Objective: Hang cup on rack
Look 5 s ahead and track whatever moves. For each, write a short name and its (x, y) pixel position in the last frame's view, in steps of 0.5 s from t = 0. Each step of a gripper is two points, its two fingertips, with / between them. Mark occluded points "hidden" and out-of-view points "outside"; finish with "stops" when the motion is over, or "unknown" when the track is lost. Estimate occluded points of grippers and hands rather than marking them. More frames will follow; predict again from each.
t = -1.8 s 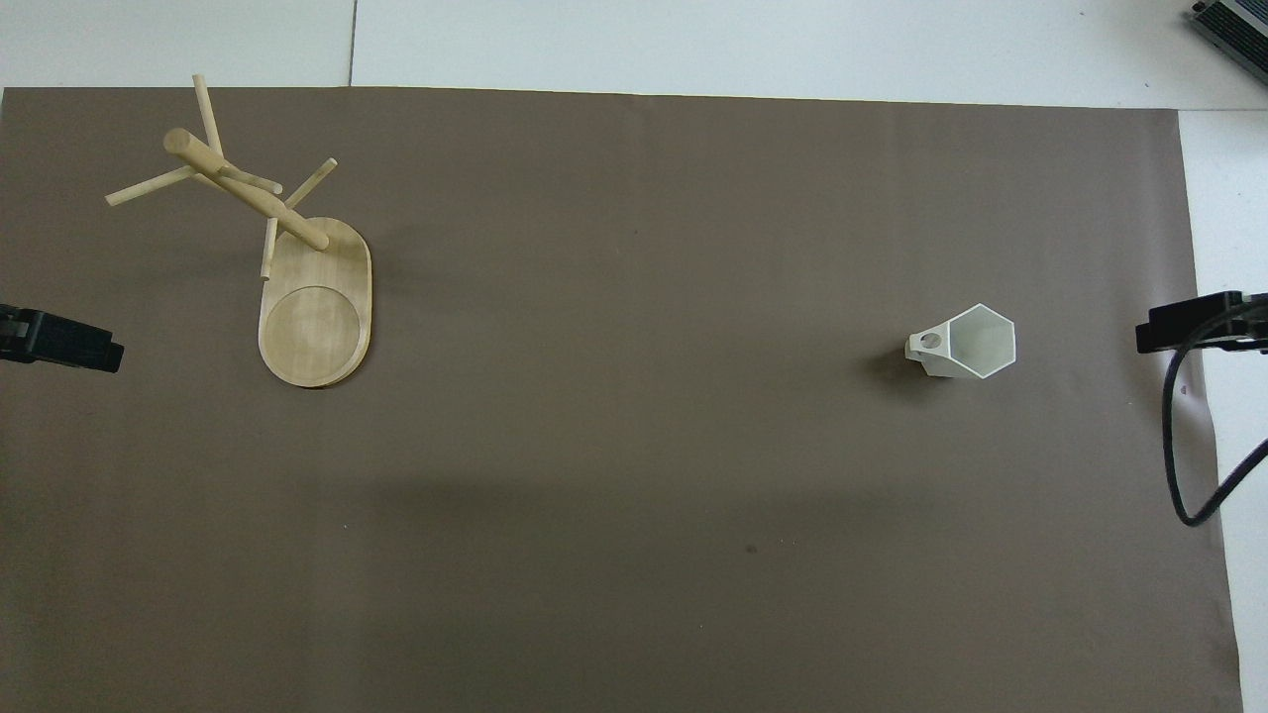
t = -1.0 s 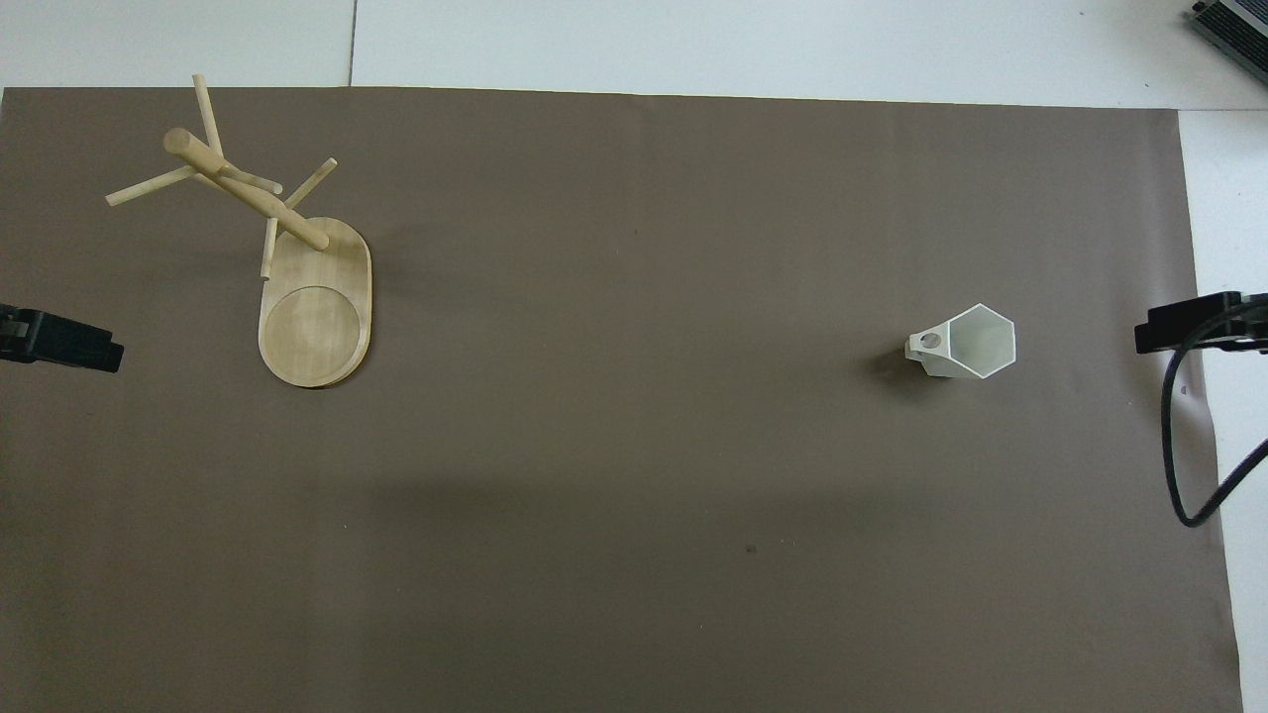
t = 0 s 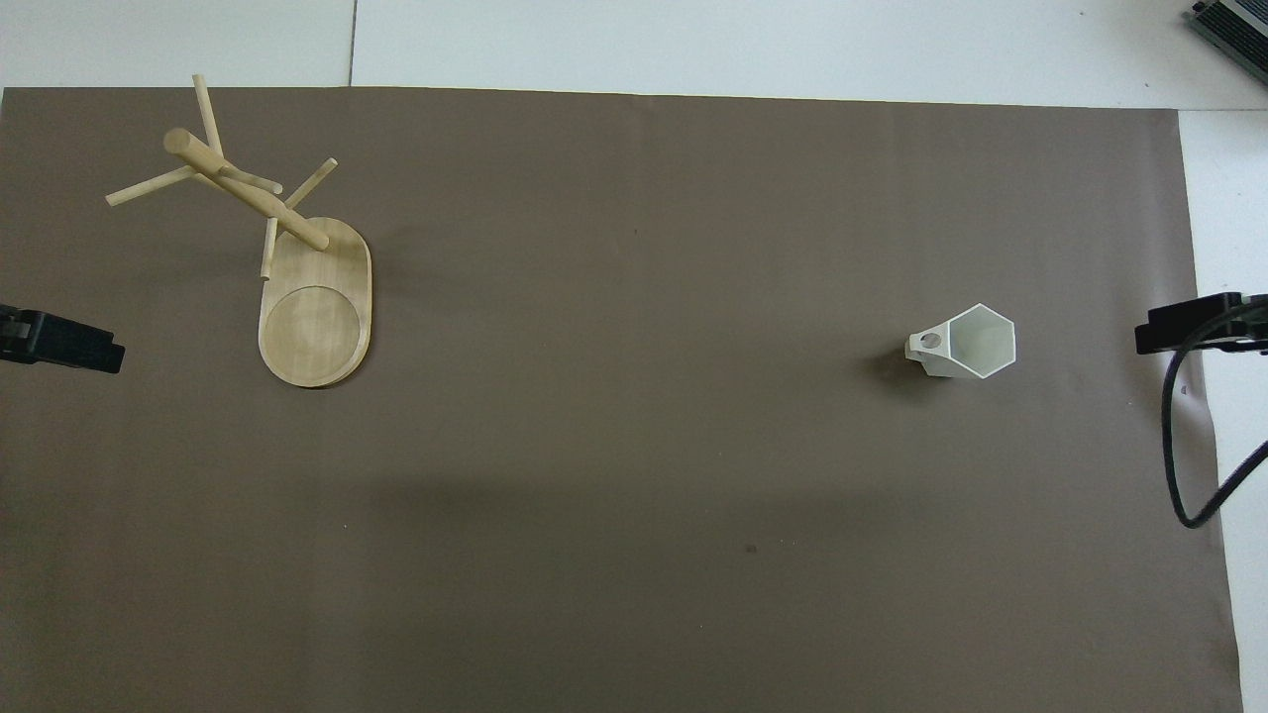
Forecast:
robot's right gripper: (1263, 340)/(1148, 339) (1263, 340)/(1148, 339) (1230, 338)/(1124, 335) (1169, 333)/(1075, 328) (1106, 330)/(1024, 326) (1069, 319)/(994, 316) (1058, 319)/(985, 319) (1048, 334)/(977, 334) (1045, 340)/(974, 336) (1028, 342)/(979, 337) (1007, 341)/(987, 339)

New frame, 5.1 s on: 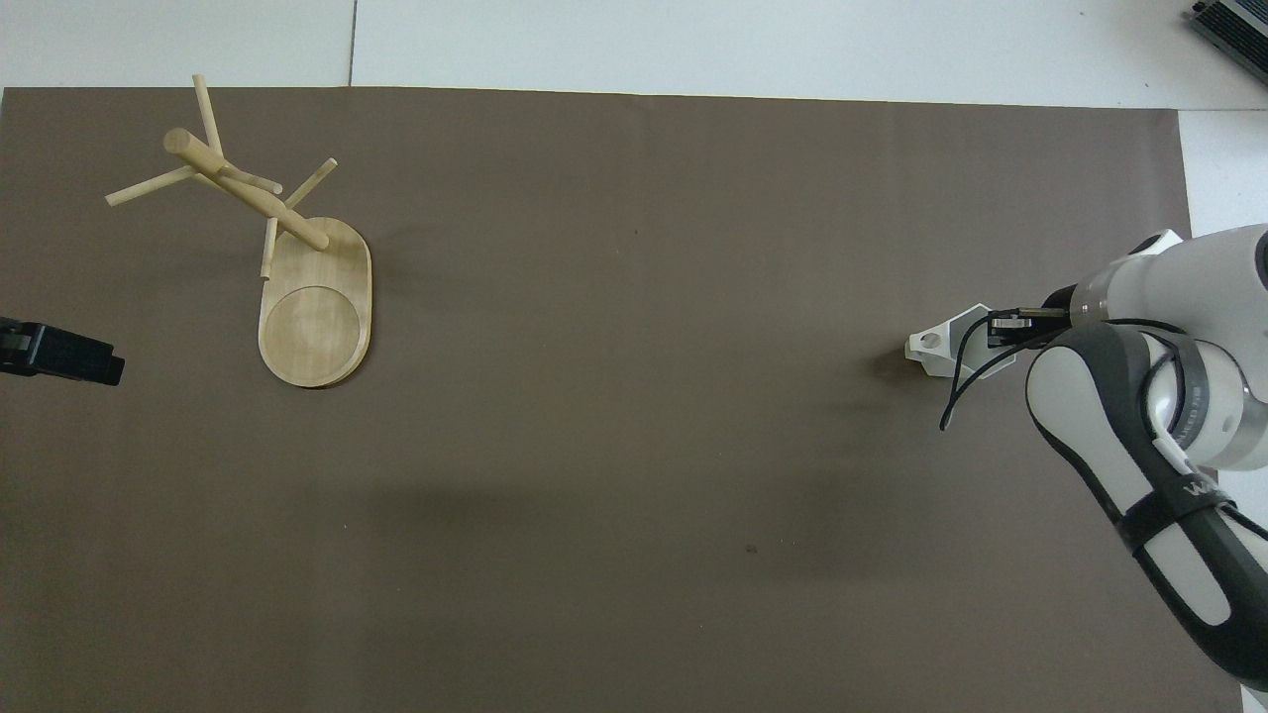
white hexagonal cup: (965, 343) (962, 336) (875, 269) (693, 265) (586, 260) (484, 279) (429, 324) (425, 344) (423, 347) (416, 345) (411, 346)
robot's left gripper: (103, 370)/outside (98, 372)/outside (107, 388)/outside (112, 430)/outside (137, 396)/(72, 496) (179, 321)/(169, 439) (221, 279)/(234, 398) (308, 310)/(315, 426) (334, 322)/(339, 442) (358, 320)/(366, 440) (347, 287)/(369, 401)
robot's right gripper: (1003, 341)/(989, 339) (999, 334)/(997, 334) (931, 276)/(928, 275) (746, 264)/(744, 264) (619, 269)/(617, 268) (524, 282)/(521, 281) (498, 333)/(495, 332) (496, 348)/(493, 347) (491, 346)/(488, 346) stops

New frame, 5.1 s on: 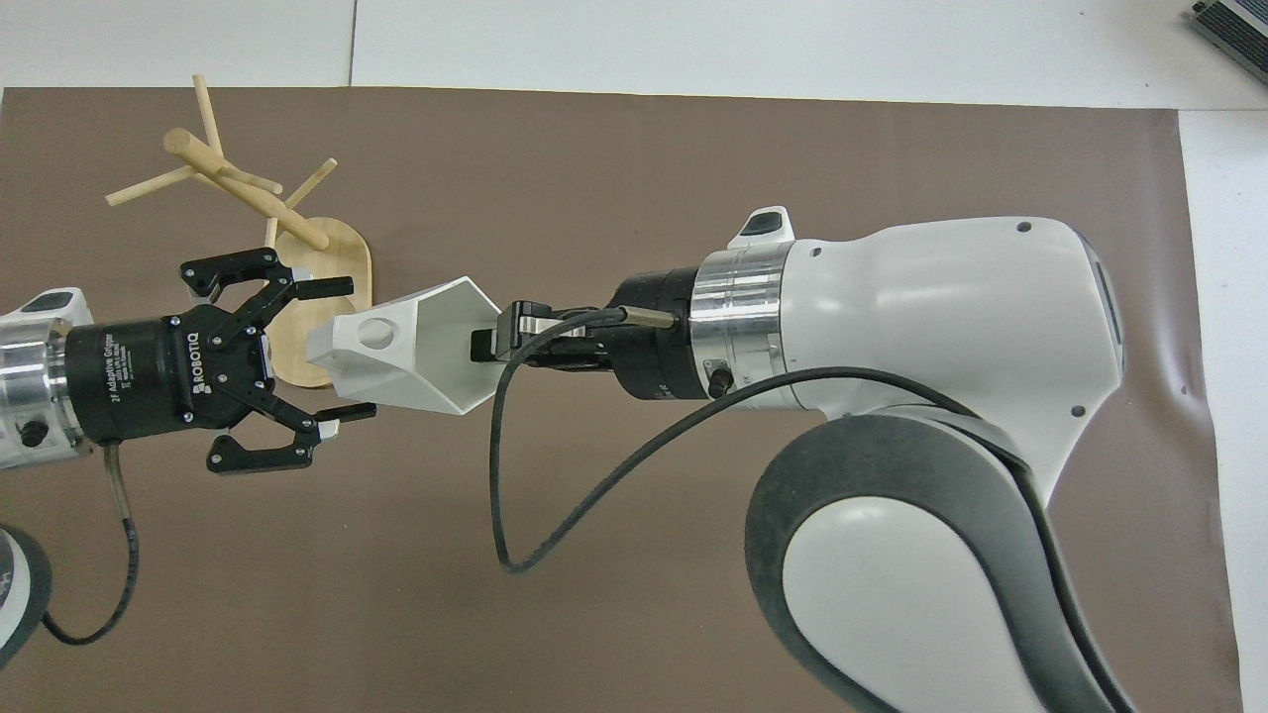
white hexagonal cup: (410, 347) (410, 347) (410, 346) (418, 340) (420, 330) (422, 329) (426, 336) (422, 346) (394, 335) (366, 281) (363, 252)
robot's left gripper: (349, 287)/(370, 401) (369, 288)/(390, 405) (391, 306)/(407, 397) (391, 307)/(406, 398) (384, 304)/(400, 390) (383, 307)/(399, 392) (381, 310)/(396, 394) (378, 321)/(391, 403) (346, 320)/(365, 395) (317, 289)/(355, 343) (318, 270)/(366, 308)
robot's right gripper: (484, 346)/(481, 346) (483, 347)/(481, 346) (492, 338)/(489, 338) (492, 338)/(489, 338) (500, 347)/(470, 342) (533, 340)/(481, 331) (571, 338)/(483, 325) (647, 300)/(567, 275) (901, 268)/(820, 249) (1094, 269)/(1003, 258) (1146, 315)/(1053, 302)

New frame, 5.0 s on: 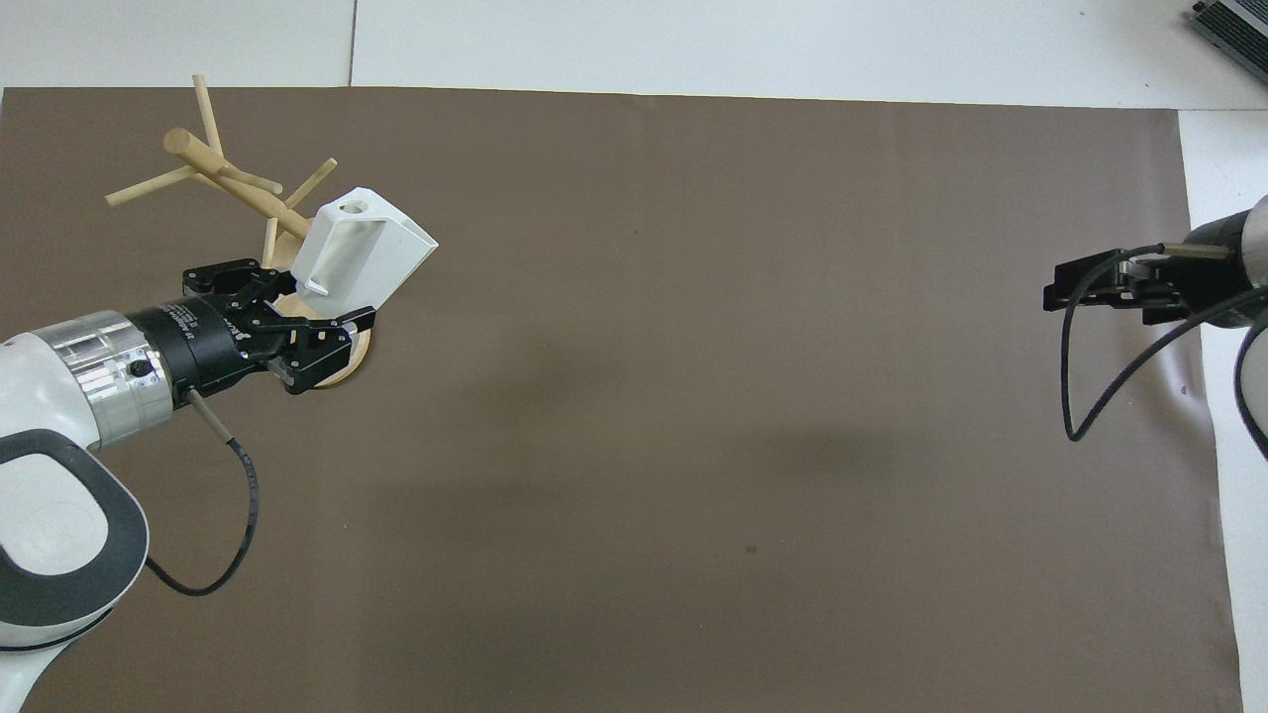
white hexagonal cup: (363, 254) (364, 238) (352, 227) (333, 216) (316, 207) (310, 204) (298, 199) (285, 194) stops
robot's left gripper: (317, 272)/(364, 311) (321, 260)/(370, 291) (313, 250)/(362, 280) (292, 246)/(343, 269) (278, 240)/(330, 258) (276, 239)/(328, 254) (267, 237)/(319, 247) (257, 236)/(309, 240) stops
robot's right gripper: (1144, 311)/(1050, 298) (1198, 342)/(1097, 328) (1217, 338)/(1110, 325) (1199, 337)/(1092, 322) (1208, 333)/(1101, 324) (1212, 332)/(1104, 323) (1229, 330)/(1121, 320) (1238, 327)/(1130, 315) stops

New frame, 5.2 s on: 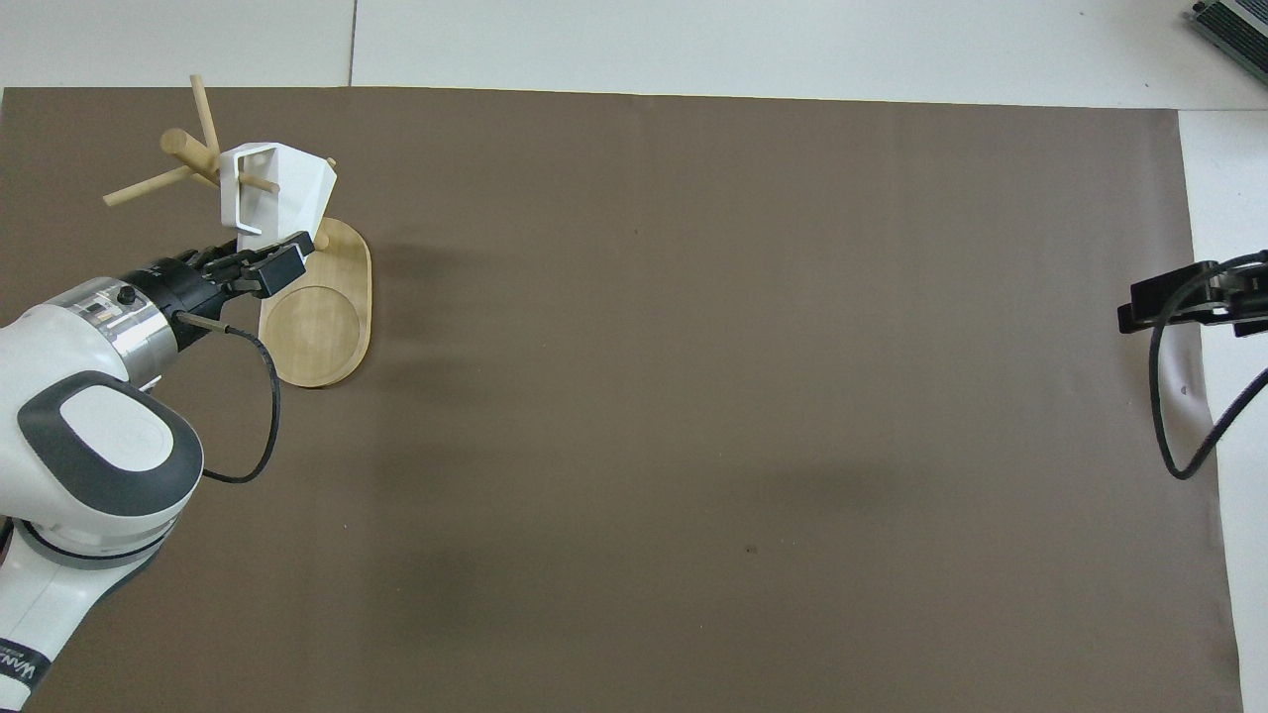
robot's left gripper: (249, 239)/(301, 237) (226, 242)/(293, 238) (226, 242)/(300, 257) (216, 260)/(294, 301) (218, 260)/(276, 338) (231, 262)/(226, 361) (198, 281)/(140, 357) (175, 304)/(79, 338) (169, 350)/(53, 350) (157, 343)/(39, 342) (128, 333)/(7, 334)

